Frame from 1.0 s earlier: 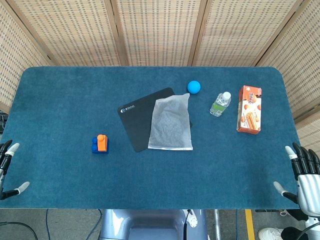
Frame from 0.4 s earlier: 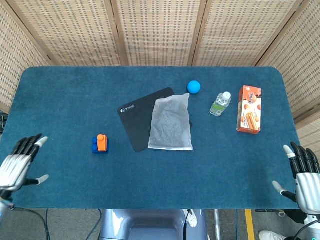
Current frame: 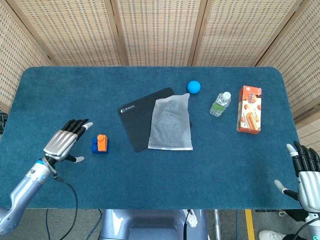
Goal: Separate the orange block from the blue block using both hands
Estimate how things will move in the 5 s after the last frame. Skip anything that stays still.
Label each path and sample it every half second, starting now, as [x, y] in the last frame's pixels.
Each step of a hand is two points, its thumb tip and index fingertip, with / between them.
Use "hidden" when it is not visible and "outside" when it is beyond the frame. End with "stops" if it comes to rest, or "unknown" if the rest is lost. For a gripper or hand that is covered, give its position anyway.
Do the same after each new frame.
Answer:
orange block: [102, 143] [102, 143] [102, 143] [101, 141] [98, 132] [102, 117] [121, 109] [141, 110] [146, 114] [147, 117] [148, 119]
blue block: [101, 145] [101, 145] [101, 145] [100, 144] [100, 135] [110, 122] [132, 116] [151, 117] [157, 120] [159, 123] [160, 125]
left robot hand: [83, 158]/[92, 124] [98, 154]/[106, 124] [99, 154]/[106, 130] [100, 151]/[104, 132] [99, 142]/[99, 124] [104, 127]/[103, 109] [123, 118]/[124, 101] [141, 119]/[144, 103] [147, 122]/[150, 107] [147, 124]/[151, 110] [147, 126]/[151, 113]
right robot hand: [275, 181]/[287, 145] [274, 181]/[286, 145] [275, 180]/[287, 144] [275, 179]/[286, 144] [273, 179]/[285, 143] [267, 173]/[276, 136] [243, 158]/[247, 120] [208, 146]/[204, 108] [186, 142]/[180, 103] [172, 138]/[169, 100] [166, 137]/[162, 107]

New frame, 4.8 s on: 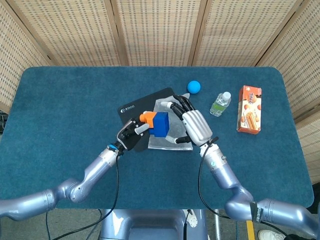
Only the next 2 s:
orange block: [148, 119] [147, 120] [120, 111] [96, 111] [84, 113]
blue block: [159, 125] [160, 125] [187, 120] [203, 124] [204, 129]
left robot hand: [148, 125]/[151, 113] [147, 126]/[151, 113] [121, 118]/[122, 104] [99, 119]/[97, 103] [77, 125]/[69, 97]
right robot hand: [166, 137]/[162, 104] [166, 137]/[163, 112] [191, 131]/[190, 109] [207, 134]/[204, 110] [225, 140]/[225, 108]

